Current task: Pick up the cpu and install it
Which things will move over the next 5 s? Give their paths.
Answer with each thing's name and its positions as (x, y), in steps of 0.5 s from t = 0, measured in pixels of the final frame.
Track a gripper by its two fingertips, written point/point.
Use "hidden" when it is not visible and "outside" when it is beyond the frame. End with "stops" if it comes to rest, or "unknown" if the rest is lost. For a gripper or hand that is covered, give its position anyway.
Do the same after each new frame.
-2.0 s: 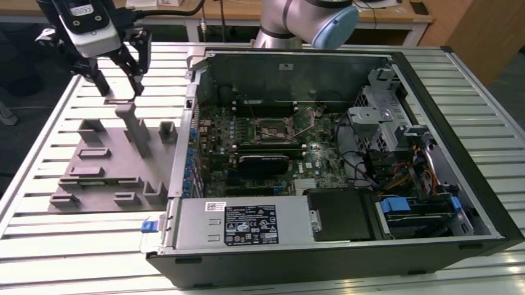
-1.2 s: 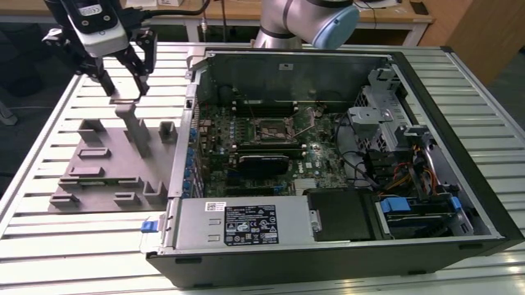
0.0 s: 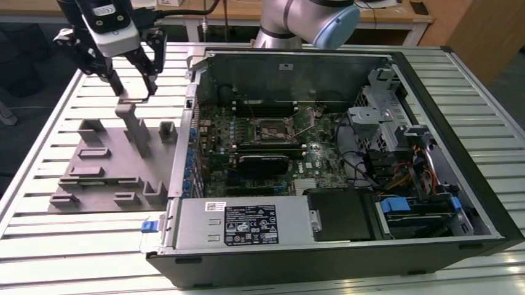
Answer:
square silver CPU: (134, 92) (141, 92) (147, 91) (154, 91) (161, 91) (167, 90) (174, 90) (179, 90) (185, 90) (190, 90) (195, 90)
gripper: (151, 91)/(123, 92) (157, 91)/(129, 92) (164, 91)/(136, 92) (171, 91)/(143, 92) (177, 91)/(149, 91) (184, 91)/(156, 91) (190, 91)/(163, 91) (195, 90)/(168, 91) (200, 90)/(173, 91) (205, 90)/(178, 91) (210, 90)/(183, 91)

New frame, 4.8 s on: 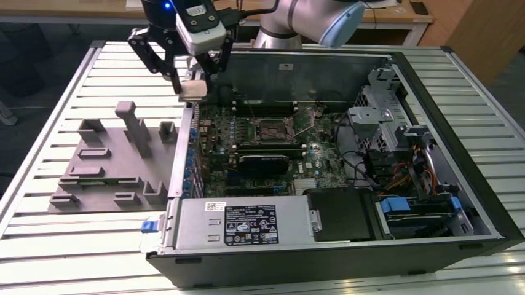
square silver CPU: (193, 90) (198, 90) (205, 89) (210, 89) (215, 89) (220, 89) (226, 89) (231, 88) (236, 88) (241, 88) (247, 88)
gripper: (208, 90)/(181, 91) (213, 90)/(186, 90) (219, 90)/(192, 90) (225, 90)/(198, 90) (230, 89)/(203, 90) (235, 89)/(208, 90) (240, 89)/(213, 89) (245, 89)/(218, 89) (250, 88)/(223, 89) (255, 88)/(229, 89) (261, 88)/(234, 88)

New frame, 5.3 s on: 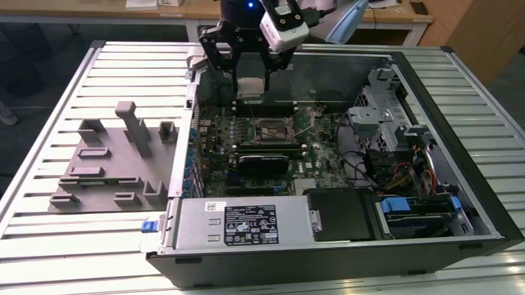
square silver CPU: (250, 88) (253, 90) (256, 93) (259, 95) (262, 98) (265, 101) (268, 103) (270, 105) (273, 108) (274, 111) (276, 113)
gripper: (264, 88)/(237, 88) (268, 88)/(242, 88) (272, 91)/(246, 91) (274, 94)/(248, 95) (275, 98)/(250, 98) (276, 101)/(252, 101) (280, 103)/(256, 103) (282, 105)/(258, 105) (284, 108)/(260, 108) (285, 111)/(262, 111) (286, 113)/(264, 113)

